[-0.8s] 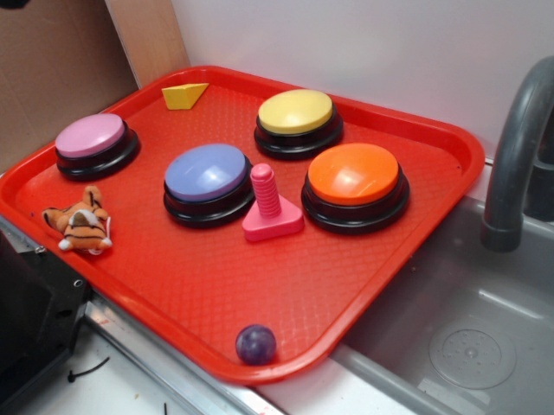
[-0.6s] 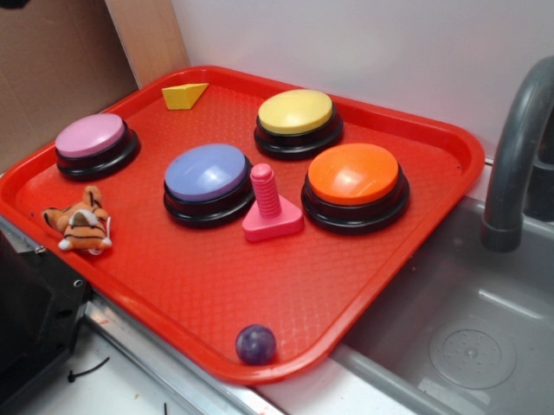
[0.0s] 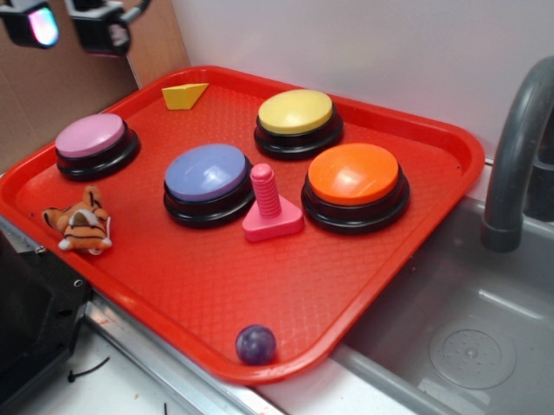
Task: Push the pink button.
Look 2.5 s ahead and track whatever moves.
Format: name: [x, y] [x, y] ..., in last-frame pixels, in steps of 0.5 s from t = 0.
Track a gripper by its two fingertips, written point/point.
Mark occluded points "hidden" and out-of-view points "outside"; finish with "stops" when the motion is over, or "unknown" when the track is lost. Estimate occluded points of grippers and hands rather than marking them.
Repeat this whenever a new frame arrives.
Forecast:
robot's right gripper: [55, 47]/[115, 51] [47, 77]/[110, 65] [51, 119]/[111, 108] [72, 128]/[130, 123] [66, 118]/[125, 117] [70, 90]/[129, 90]

